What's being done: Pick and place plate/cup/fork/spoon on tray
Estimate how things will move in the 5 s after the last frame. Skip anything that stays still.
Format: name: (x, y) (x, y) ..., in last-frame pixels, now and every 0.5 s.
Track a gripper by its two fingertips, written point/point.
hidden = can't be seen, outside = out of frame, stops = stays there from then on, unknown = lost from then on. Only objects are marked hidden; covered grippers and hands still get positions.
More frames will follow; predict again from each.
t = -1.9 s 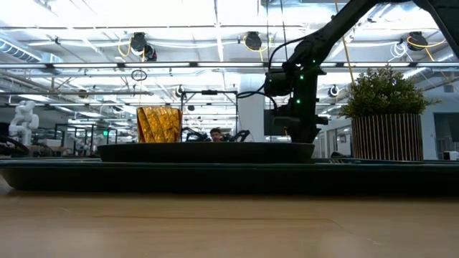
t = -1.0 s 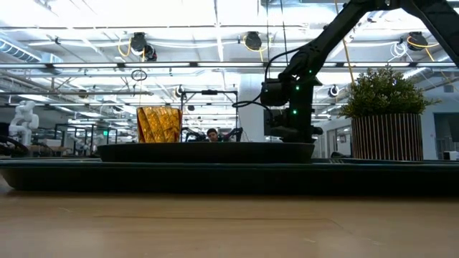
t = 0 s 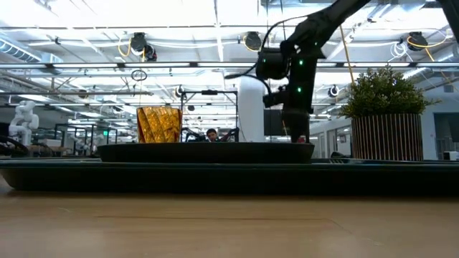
spoon with wooden handle: hidden hidden hidden hidden hidden hidden (294, 124) (315, 117) (342, 111) (342, 125) (337, 144)
robot's right gripper: (294, 144)/(294, 144) (294, 147)/(295, 145) (308, 166)/(308, 163) (306, 173)/(305, 171) (306, 175)/(306, 175) (302, 150)/(301, 150) (301, 124)/(300, 123) (316, 114)/(314, 113) (334, 109)/(332, 109) (330, 131)/(328, 131) (320, 153)/(318, 153)

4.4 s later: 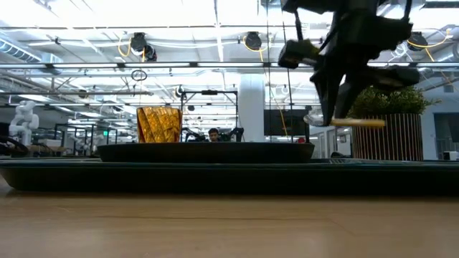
spoon with wooden handle: (344, 122) (338, 140) (332, 158) (332, 170) stops
robot's right gripper: (331, 126)/(329, 126) (323, 150)/(320, 150) (320, 162)/(318, 161) (322, 172)/(320, 171) (317, 171)/(315, 171) (323, 172)/(315, 170) (325, 172)/(318, 171) (328, 173)/(314, 170) (318, 172)/(304, 168) (330, 174)/(315, 171) (327, 173)/(314, 170)

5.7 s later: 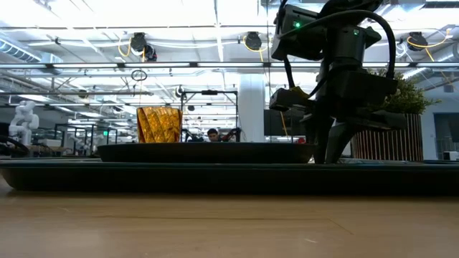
spoon with wooden handle: (331, 169) (333, 167) (337, 158) (341, 168) (341, 168) (341, 168) (339, 167) (332, 162) (322, 163) (319, 165) (321, 167)
dark green tray: (241, 177) (241, 177) (241, 177) (241, 177) (234, 177) (228, 177) (224, 177) stops
black round plate: (206, 153) (206, 153) (206, 153) (205, 153) (200, 153) (194, 153) stops
metal fork: (354, 166) (354, 166) (354, 166) (354, 166) (349, 166) (344, 166) stops
robot's right gripper: (324, 172)/(320, 171) (327, 171)/(322, 170) (324, 159)/(318, 158) (327, 160)/(310, 155) (340, 169)/(320, 164) (335, 177)/(315, 171) (329, 175)/(327, 175) (317, 165)/(317, 165) (301, 162)/(301, 162) (304, 169)/(304, 169) (319, 175)/(313, 173)

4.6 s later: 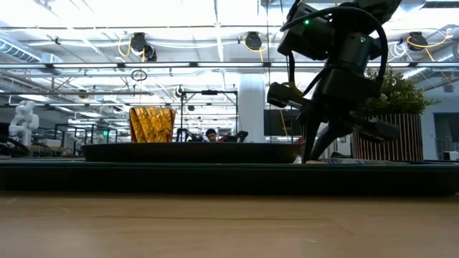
robot's right gripper: (306, 170)/(306, 170) (320, 175)/(311, 172) (318, 175)/(306, 171) (315, 174)/(304, 170) (313, 172)/(302, 168) (308, 144)/(297, 139) (297, 106)/(289, 104) (323, 115)/(317, 117) outside outside outside/(452, 194)

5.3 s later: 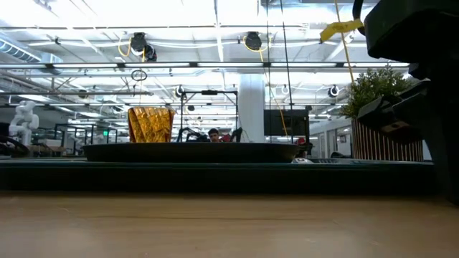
robot's left gripper: outside outside outside (108, 29)/(106, 17) (114, 42)/(106, 32) (124, 51)/(117, 40) (126, 59)/(123, 53) (121, 67)/(121, 67) (117, 93)/(117, 93) (114, 87)/(114, 87) (113, 79)/(113, 79)
robot's right gripper: outside/(453, 203) outside outside (381, 45)/(372, 51) (373, 77)/(365, 82) (372, 87)/(364, 92) (371, 98)/(364, 102) (366, 100)/(360, 104) (363, 81)/(362, 82) (377, 55)/(377, 55) (376, 61)/(376, 61)

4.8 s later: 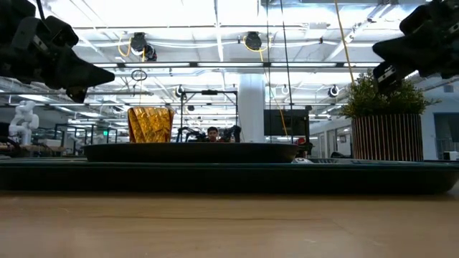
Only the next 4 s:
robot's right gripper: (377, 59)/(377, 59) (372, 68)/(372, 68) (376, 66)/(376, 66) stops

